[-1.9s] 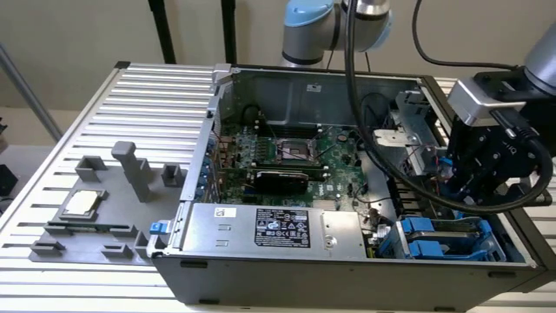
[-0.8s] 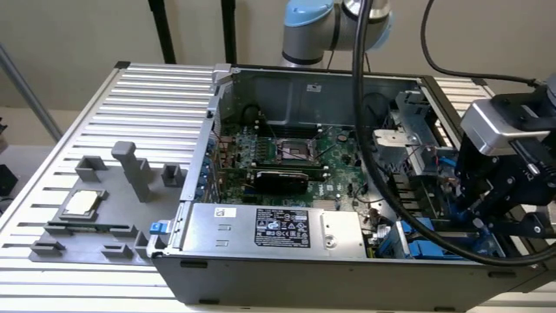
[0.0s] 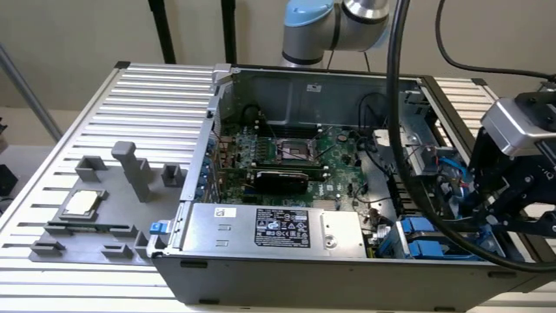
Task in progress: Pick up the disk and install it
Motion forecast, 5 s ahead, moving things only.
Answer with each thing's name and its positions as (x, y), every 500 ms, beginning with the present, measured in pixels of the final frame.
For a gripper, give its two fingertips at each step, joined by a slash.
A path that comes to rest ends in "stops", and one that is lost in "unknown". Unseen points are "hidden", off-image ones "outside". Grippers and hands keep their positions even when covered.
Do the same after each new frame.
gripper: (462, 178)/(499, 241) (467, 179)/(505, 242) (469, 180)/(508, 243) (468, 180)/(508, 243) (466, 181)/(507, 244) (466, 181)/(508, 244) (466, 181)/(508, 243) (479, 214)/(479, 214) (478, 213)/(478, 213) (472, 213)/(472, 213) (464, 213)/(464, 213)

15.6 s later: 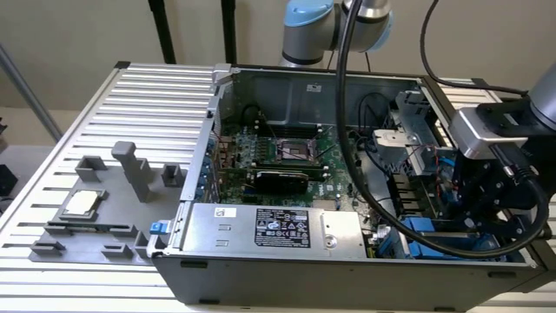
gripper: (456, 214)/(461, 224) (451, 184)/(484, 244) (457, 177)/(492, 238) (464, 169)/(501, 231) (466, 166)/(505, 228) (465, 165)/(503, 227) (461, 165)/(498, 226) (456, 165)/(493, 225) (454, 167)/(491, 228) (455, 175)/(485, 224) (463, 204)/(463, 204)

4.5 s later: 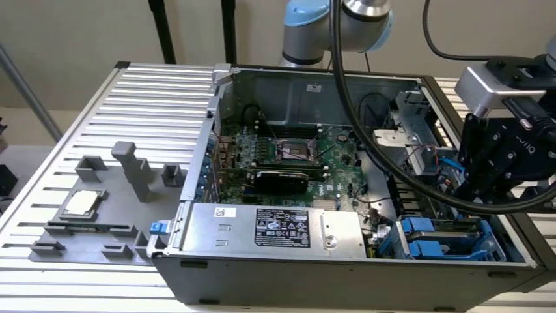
gripper: (455, 175)/(485, 224) (463, 204)/(463, 204) (456, 204)/(456, 204) (451, 207)/(451, 207) (450, 210)/(450, 210) (450, 213)/(450, 213) stops

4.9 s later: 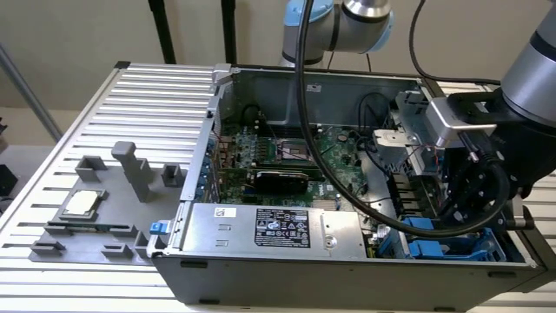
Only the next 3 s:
gripper: (449, 216)/(449, 216) (447, 218)/(447, 218) (438, 186)/(467, 244) (440, 183)/(469, 242) (435, 179)/(465, 238) (425, 178)/(454, 237) (419, 177)/(446, 236)

